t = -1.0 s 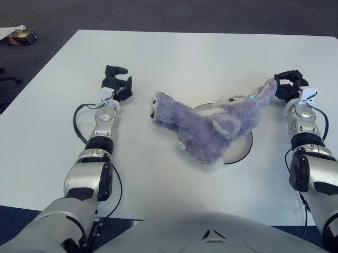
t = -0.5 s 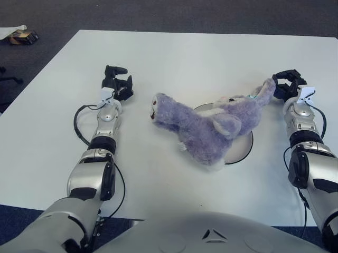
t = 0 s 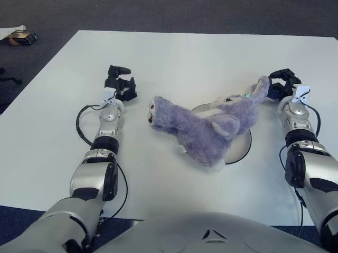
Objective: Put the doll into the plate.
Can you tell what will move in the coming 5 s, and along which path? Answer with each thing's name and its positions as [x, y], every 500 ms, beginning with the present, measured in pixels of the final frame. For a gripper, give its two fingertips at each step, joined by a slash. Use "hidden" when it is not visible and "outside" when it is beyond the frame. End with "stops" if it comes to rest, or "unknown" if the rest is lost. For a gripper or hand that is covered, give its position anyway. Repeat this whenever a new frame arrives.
left gripper: [133, 77]/[130, 72] [134, 82]/[134, 74] [135, 86]/[136, 77] [134, 89]/[137, 80] [135, 91]/[138, 82] [136, 92]/[138, 83] [136, 93]/[138, 85] [137, 94]/[138, 86] [138, 95]/[140, 87] stops
right gripper: [267, 85]/[269, 76] [262, 88]/[265, 78] [258, 93]/[262, 83] [257, 97]/[261, 87] [257, 98]/[262, 88] [257, 99]/[262, 89] [255, 98]/[260, 87] [253, 97]/[258, 86] [251, 97]/[255, 86] stops

